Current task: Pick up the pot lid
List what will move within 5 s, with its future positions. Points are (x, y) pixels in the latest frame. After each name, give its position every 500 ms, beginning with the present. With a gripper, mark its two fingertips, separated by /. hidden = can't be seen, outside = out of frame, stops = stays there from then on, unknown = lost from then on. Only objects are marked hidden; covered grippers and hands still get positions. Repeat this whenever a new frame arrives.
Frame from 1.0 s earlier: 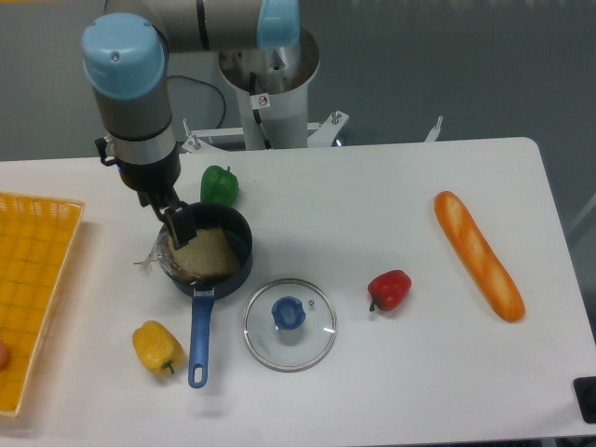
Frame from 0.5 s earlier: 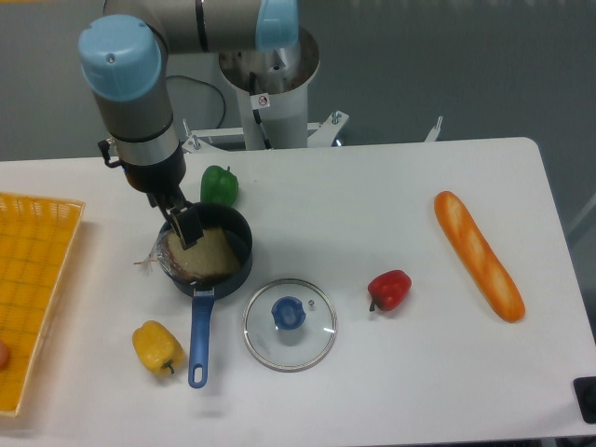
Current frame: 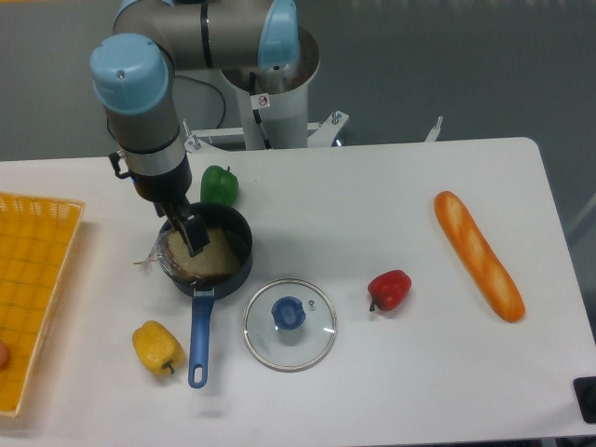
gripper: (194, 253)/(165, 217) (211, 257)/(180, 222) (247, 275)/(212, 242) (263, 292)/(238, 250) (299, 313)/(280, 266) (301, 327)/(284, 280) (302, 331)/(285, 285) (301, 332)/(284, 286) stops

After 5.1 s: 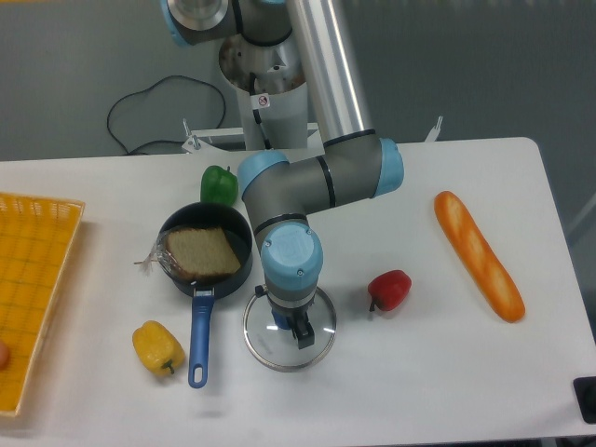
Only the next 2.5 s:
gripper: (299, 335)/(282, 289) (299, 334)/(282, 290) (297, 329)/(286, 298) (298, 329)/(287, 301) (300, 331)/(290, 304) (301, 314)/(290, 286)

